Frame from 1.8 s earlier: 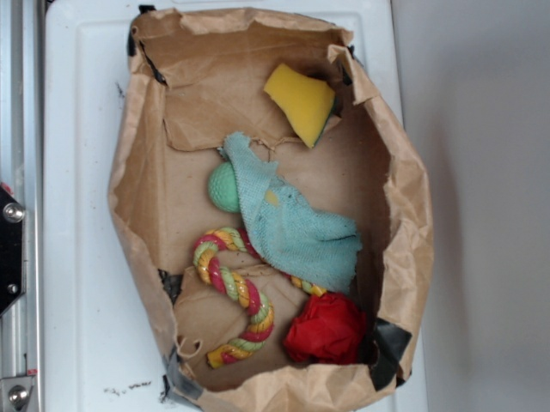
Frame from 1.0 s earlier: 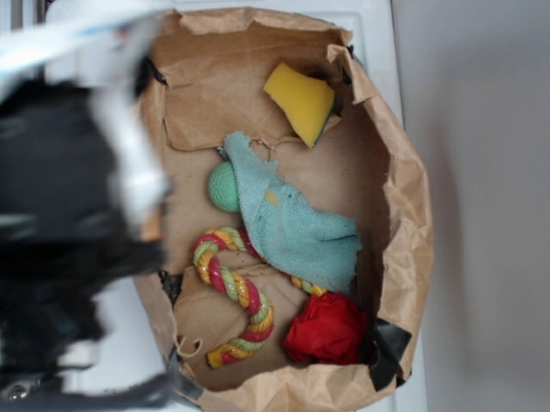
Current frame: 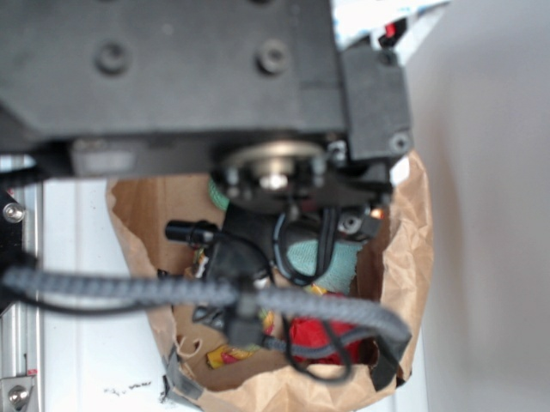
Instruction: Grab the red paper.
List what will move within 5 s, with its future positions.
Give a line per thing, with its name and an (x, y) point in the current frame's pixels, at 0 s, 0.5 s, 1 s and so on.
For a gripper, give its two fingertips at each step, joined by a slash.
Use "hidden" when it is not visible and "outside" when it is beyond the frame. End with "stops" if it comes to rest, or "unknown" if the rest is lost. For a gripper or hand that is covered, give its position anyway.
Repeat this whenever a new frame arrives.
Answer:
black robot gripper: (245, 235)/(318, 201) (242, 239)/(314, 208) (239, 247)/(304, 218) (252, 280)/(313, 251) (266, 317)/(325, 286) (278, 326)/(338, 297) (292, 327)/(352, 301) (288, 315)/(348, 292) (273, 309)/(333, 287) (268, 319)/(326, 292) (272, 325)/(330, 298)

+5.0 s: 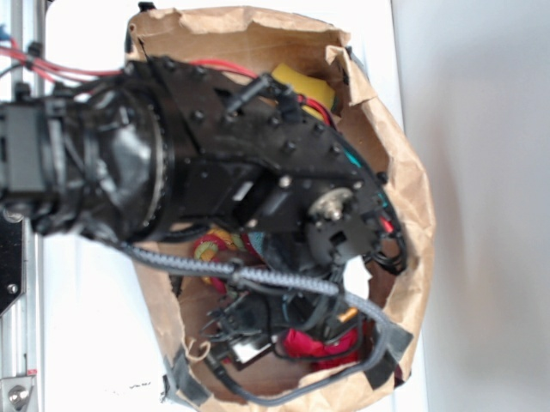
crumpled red paper: (326, 330) (326, 330) (326, 330) (326, 334) (328, 339) (330, 342) (331, 342) hidden hidden hidden hidden
black robot gripper: (272, 325)/(330, 298) (289, 329)/(346, 302) (296, 330)/(353, 304) (296, 336)/(352, 310) (299, 342)/(352, 316) (304, 344)/(351, 321) (306, 340)/(346, 320) (302, 335)/(341, 314) (297, 329)/(335, 309) (293, 308)/(332, 291) (290, 240)/(338, 233)

